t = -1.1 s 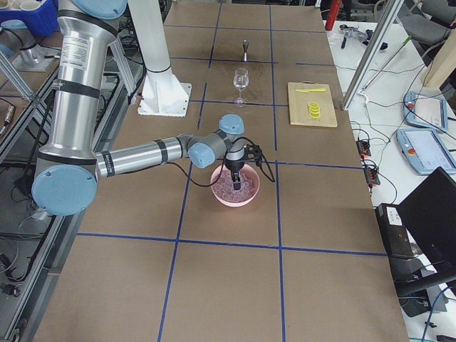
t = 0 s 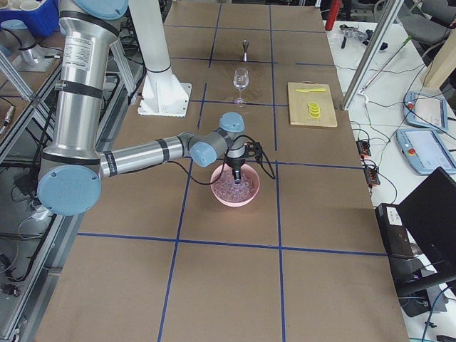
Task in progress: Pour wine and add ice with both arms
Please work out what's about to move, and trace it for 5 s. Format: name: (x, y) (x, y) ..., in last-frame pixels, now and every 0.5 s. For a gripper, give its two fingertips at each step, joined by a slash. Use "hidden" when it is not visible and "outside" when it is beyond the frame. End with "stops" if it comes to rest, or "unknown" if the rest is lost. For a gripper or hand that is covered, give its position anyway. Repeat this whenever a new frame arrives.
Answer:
clear ice cube: (237, 181) (246, 154) (255, 126) (254, 101) (249, 77) (246, 71) (244, 71) (242, 71) (241, 77) (241, 83) hidden
robot's right gripper: (238, 180)/(238, 184) (241, 163)/(242, 167) (256, 125)/(257, 129) (255, 92)/(256, 95) (248, 72)/(248, 75) (248, 64)/(248, 66) (246, 67)/(246, 70) (243, 69)/(243, 73) (242, 68)/(242, 75) (247, 67)/(247, 78) (259, 86)/(263, 97)

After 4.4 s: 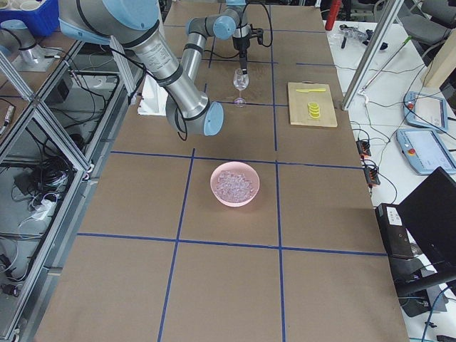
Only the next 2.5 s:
robot's right gripper: (246, 66)/(246, 76) (257, 82)/(260, 93) (267, 123)/(273, 137) (255, 175)/(260, 192) (244, 200)/(245, 221) (233, 213)/(233, 236)

